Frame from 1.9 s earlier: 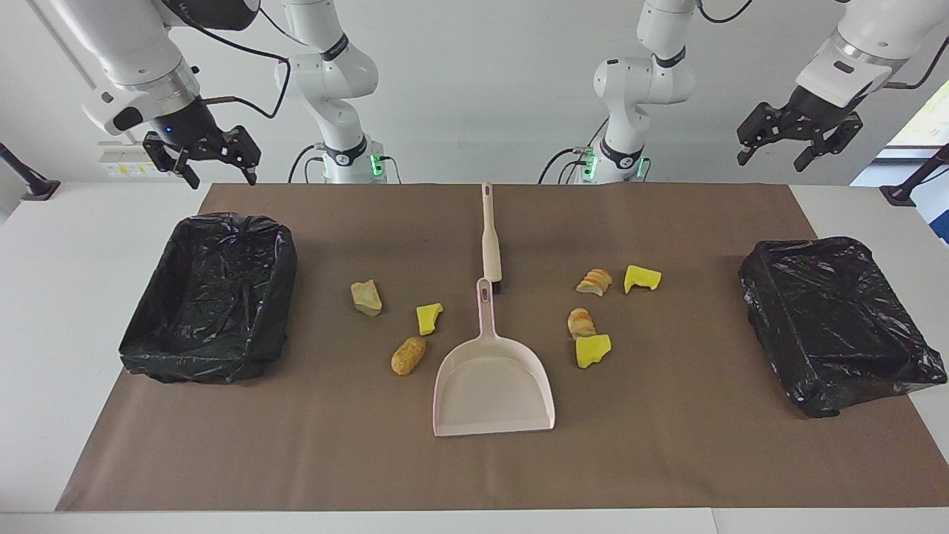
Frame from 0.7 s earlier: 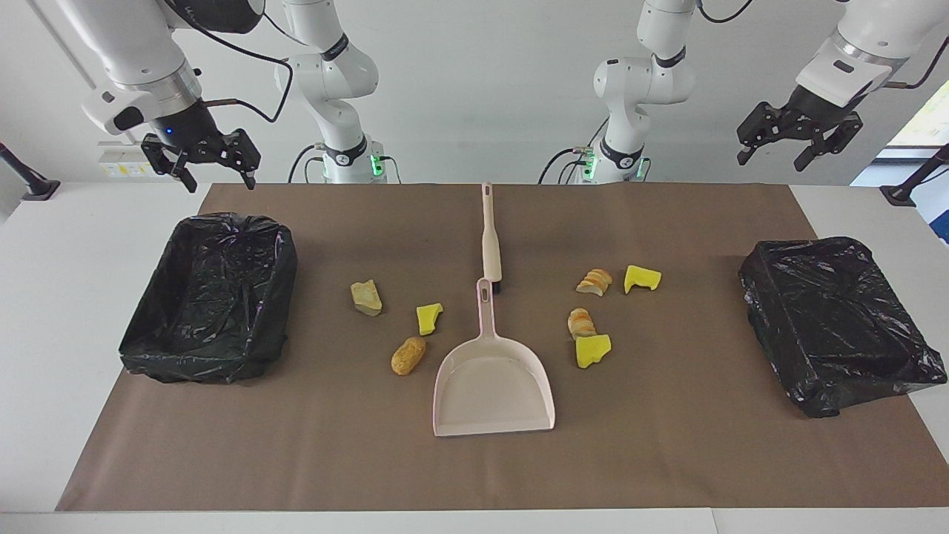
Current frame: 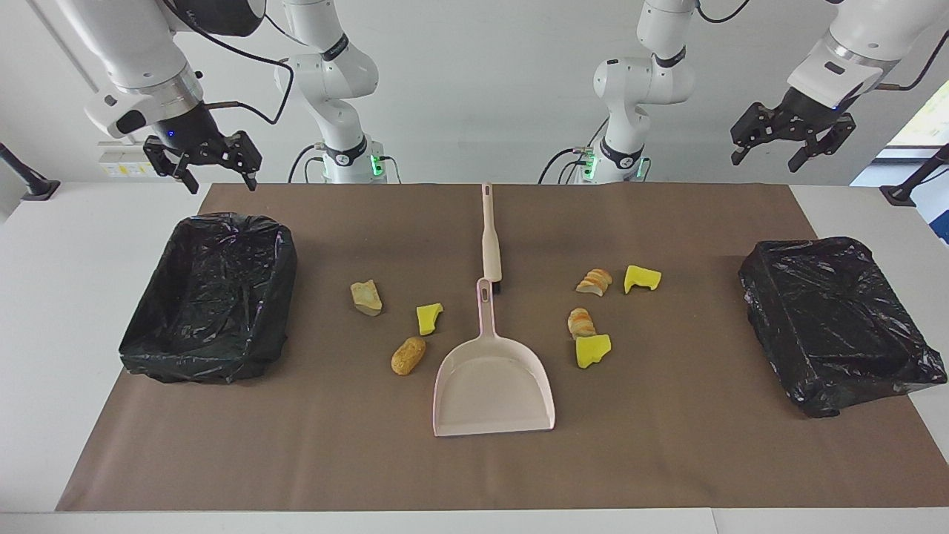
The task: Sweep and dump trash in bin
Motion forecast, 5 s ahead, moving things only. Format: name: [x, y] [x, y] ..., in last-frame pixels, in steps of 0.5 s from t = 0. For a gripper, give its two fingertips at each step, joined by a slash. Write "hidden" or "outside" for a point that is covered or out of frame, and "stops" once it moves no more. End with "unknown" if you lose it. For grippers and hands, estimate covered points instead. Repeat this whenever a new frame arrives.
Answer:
beige hand brush: [491, 243] [491, 243] [491, 243] [491, 243] [491, 243] [491, 243] [487, 243] [498, 244] [552, 272] [606, 290] [648, 309]
croissant piece: [581, 323] [581, 323] [581, 323] [581, 323] [581, 323] [581, 323] [581, 323] [581, 323] [594, 328] [602, 331] [602, 331]
robot's left gripper: [739, 161]/[792, 167] [644, 166]/[694, 172] [546, 176]/[589, 181] [495, 191]/[534, 196] [469, 201]/[505, 206] [472, 204]/[502, 208] [479, 206]/[499, 209] [492, 204]/[501, 205] [534, 232]/[544, 230] [580, 249]/[590, 246] [611, 262]/[620, 258]
robot's right gripper: [198, 190]/[251, 187] [199, 191]/[252, 188] [200, 191]/[253, 188] [202, 191]/[255, 188] [203, 191]/[255, 188] [203, 191]/[255, 188] [203, 191]/[255, 188] [203, 191]/[255, 188] [239, 198]/[292, 198] [334, 243]/[383, 248] [422, 288]/[467, 291]

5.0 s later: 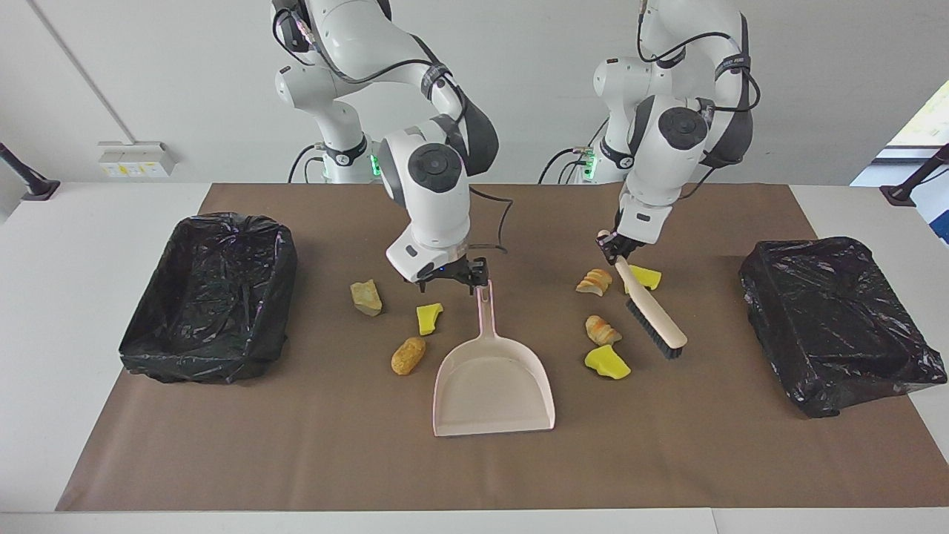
pink dustpan: [492, 375] [492, 375] [492, 375] [492, 375] [489, 375] [494, 360] [490, 303] [492, 274] [500, 276] [505, 278] [507, 279]
beige hand brush: [648, 309] [654, 340] [629, 360] [612, 354] [595, 326] [596, 289] [622, 262] [652, 252] [670, 249] [644, 263] [603, 272]
yellow sponge piece: [607, 362] [607, 362] [605, 360] [595, 347] [590, 316] [598, 292] [599, 287] [599, 286] [599, 286] [579, 288] [543, 294]
notched yellow sponge piece: [642, 277] [642, 277] hidden hidden [642, 277] [642, 277] [642, 277] [641, 277] [642, 277] [619, 282] [579, 280]
croissant piece: [595, 282] [595, 282] [595, 282] [595, 282] [595, 282] [598, 268] [596, 266] [597, 266] [598, 266] [593, 266] [580, 260]
croissant piece: [602, 331] [602, 331] [601, 331] [603, 330] [605, 320] [611, 294] [612, 295] [612, 294] [612, 294] [593, 296] [562, 296]
robot's left gripper: [611, 262]/[620, 258] [611, 299]/[619, 295] [595, 317]/[602, 315] [580, 320]/[586, 318] [567, 287]/[573, 284] [569, 253]/[575, 249] [589, 224]/[597, 219] [623, 213]/[633, 209] [653, 208]/[664, 205] [637, 224]/[647, 222] [589, 236]/[599, 236]
robot's right gripper: [422, 288]/[467, 291] [460, 305]/[502, 307] [465, 309]/[500, 310] [469, 311]/[494, 310] [471, 311]/[484, 309] [444, 300]/[457, 293] [422, 267]/[430, 256] [424, 253]/[429, 241] [435, 261]/[439, 250] [446, 263]/[450, 253] [449, 262]/[452, 252]

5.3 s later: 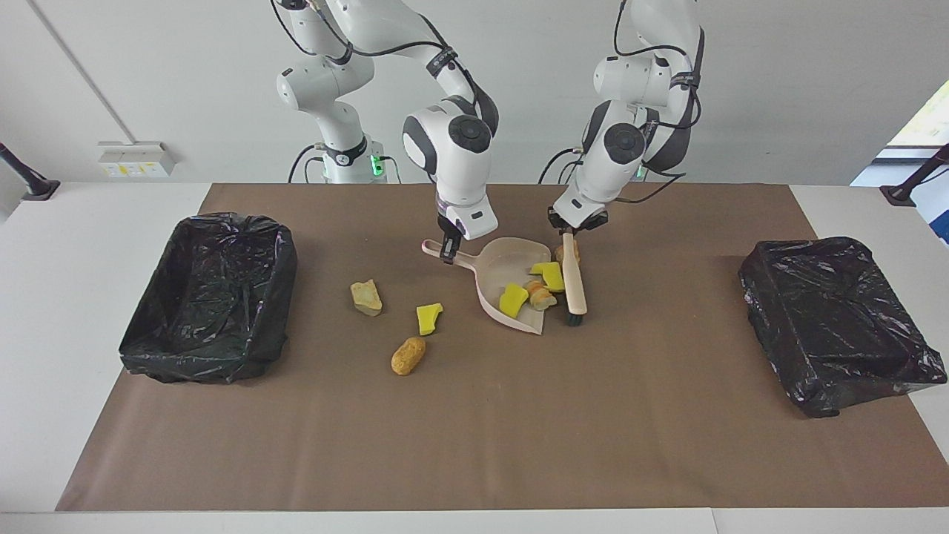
pink dustpan: [507, 279] [507, 279] [505, 280] [501, 281] [500, 282] [500, 282] [500, 282] [498, 283] [483, 285] [415, 279] [285, 262]
beige hand brush: [572, 273] [556, 257] [575, 233] [591, 222] [573, 238] [541, 254] [531, 249] [545, 239] [551, 228] [532, 215] [511, 206]
yellow sponge piece: [513, 300] [499, 296] [495, 296] [493, 298] [491, 300] [493, 297] [499, 298] [500, 304] [481, 306] [402, 301] [262, 283]
notched yellow sponge piece: [547, 274] [528, 270] [523, 268] [519, 268] [516, 268] [508, 267] [497, 264] [497, 266] [484, 267] [421, 258] [299, 241]
croissant piece: [566, 254] [566, 255] [566, 255] [566, 255] [556, 266] [530, 278] [512, 278] [510, 283] [495, 285] [429, 281] [304, 265]
croissant piece: [538, 294] [520, 291] [515, 289] [512, 290] [510, 291] [501, 284] [487, 278] [484, 282] [467, 283] [397, 276] [268, 258]
robot's left gripper: [563, 234]/[573, 234] [540, 222]/[550, 223] [554, 192]/[564, 189] [565, 188]/[573, 183] [541, 207]/[550, 203] [524, 220]/[533, 218] [509, 210]/[519, 210] [534, 200]/[544, 199] [540, 187]/[550, 186] [517, 176]/[527, 175] [499, 173]/[508, 172]
robot's right gripper: [449, 262]/[452, 252] [449, 262]/[452, 252] [448, 263]/[451, 253] [440, 275]/[441, 264] [440, 275]/[441, 264] [440, 275]/[441, 264] [440, 275]/[441, 264] [440, 275]/[441, 264] [423, 275]/[426, 264] [352, 257]/[359, 246] [212, 237]/[223, 225]

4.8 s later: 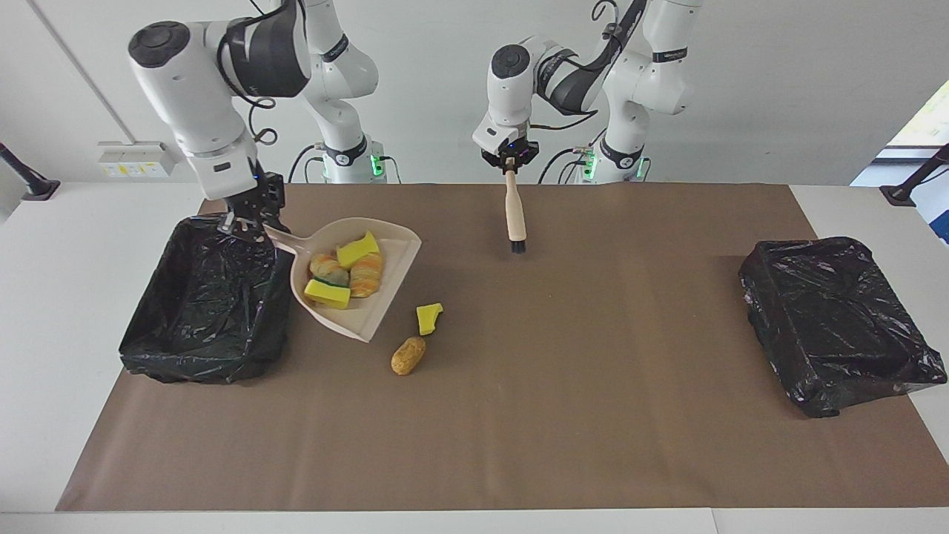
pink dustpan: [347, 271] [203, 249] [133, 240] [122, 247] [125, 250] [126, 245] [129, 234] [180, 249] [272, 274] [366, 292] [460, 319]
yellow sponge piece: [328, 294] [173, 268] [108, 255] [118, 265] [168, 292] [202, 317] [202, 317] [202, 317] hidden [202, 317] [202, 317]
notched yellow sponge piece: [357, 249] [221, 230] [159, 223] [165, 234] [194, 249] [206, 261] [206, 262] [206, 263] hidden [206, 263] [206, 263]
croissant piece: [365, 273] [222, 255] [157, 249] [167, 263] [202, 284] [216, 294] [216, 294] [216, 294] hidden [216, 294] [216, 294]
croissant piece: [329, 268] [185, 245] [120, 236] [131, 246] [170, 266] [185, 280] [185, 280] [185, 280] hidden [185, 280] [185, 280]
robot's left gripper: [503, 172]/[513, 172] [497, 172]/[506, 171] [498, 173]/[507, 173] [489, 186]/[515, 184] [537, 212]/[579, 213] [633, 199]/[684, 200] [690, 174]/[744, 176] [699, 176]/[753, 179] [696, 173]/[751, 177] [700, 169]/[753, 173] [704, 167]/[758, 172]
robot's right gripper: [272, 245]/[281, 233] [133, 214]/[146, 203] [46, 193]/[61, 184] [31, 202]/[44, 192] [34, 211]/[45, 200] [27, 211]/[36, 198] [7, 182]/[18, 170] [111, 187]/[128, 179] [229, 198]/[247, 194] [349, 219]/[365, 217] [446, 248]/[460, 247]

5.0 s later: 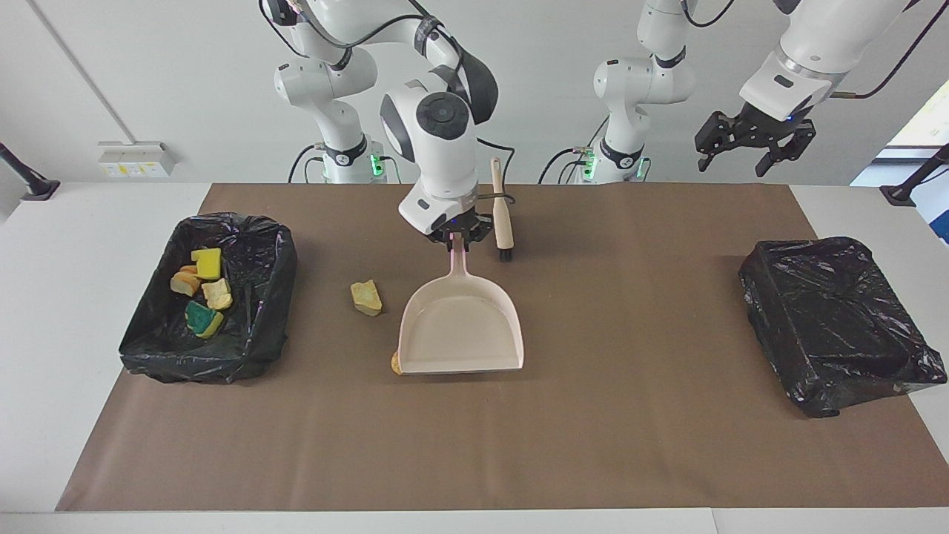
pink dustpan: [460, 319] [523, 338] [526, 353] [526, 355] [526, 355] [526, 355] [526, 355] [526, 355] [526, 355] [524, 353] [522, 339]
beige hand brush: [501, 214] hidden hidden hidden [501, 214] [501, 214] [501, 214] [500, 214] [490, 212] [454, 212] [395, 234]
robot's left gripper: [704, 167]/[758, 172] [709, 167]/[762, 173] [711, 166]/[764, 172] [707, 169]/[762, 175] [682, 182]/[737, 191] [587, 229]/[637, 239] [529, 274]/[573, 284] [514, 285]/[555, 294] [502, 292]/[541, 301] [516, 302]/[533, 306] [537, 288]/[551, 292]
robot's right gripper: [446, 248]/[460, 247] [513, 273]/[527, 273] [514, 288]/[528, 287] [503, 279]/[535, 279] [480, 207]/[521, 207] [477, 169]/[514, 166] [481, 176]/[515, 174] [486, 180]/[506, 179] [488, 180]/[498, 179] [450, 168]/[460, 169] [385, 189]/[395, 191]

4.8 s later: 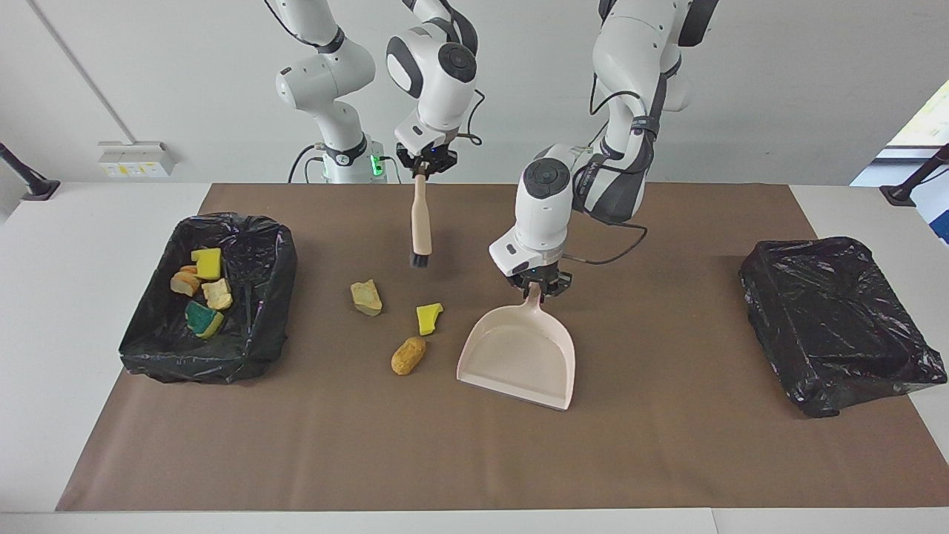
pink dustpan: [520, 350] [524, 325] [524, 305] [514, 296] [505, 291] [504, 289] [504, 290] [507, 297] stops
beige hand brush: [421, 218] [361, 255] [341, 280] [385, 281] [437, 274] [455, 261] [410, 259] [346, 307] [407, 310] [461, 299] [470, 277]
pale yellowish chunk: [366, 297] [366, 297] [372, 296] [407, 292] [460, 285] [484, 279] [480, 280] [489, 288] [488, 289] [495, 285] [498, 282]
small yellow sponge piece: [429, 317] [429, 317] [429, 317] [432, 317] [462, 314] [498, 309] [500, 309] [506, 314] [505, 315] [514, 311] [521, 306]
brown potato: [408, 355] [408, 355] [408, 355] [408, 355] [408, 355] [408, 355] [408, 355] [408, 355] [445, 336] [486, 318] [506, 313]
robot's left gripper: [525, 297]/[539, 301] [555, 275]/[568, 281] [561, 266]/[569, 276] [550, 266]/[556, 278] stops
robot's right gripper: [418, 175]/[429, 176] [343, 211]/[354, 213] [334, 240]/[344, 241] [377, 238]/[388, 238] [426, 238]/[436, 237] [458, 220]/[468, 217] [397, 213]/[408, 211] [326, 265]/[338, 263] [369, 291]/[380, 288] [445, 252]/[455, 248] [463, 232]/[474, 228]

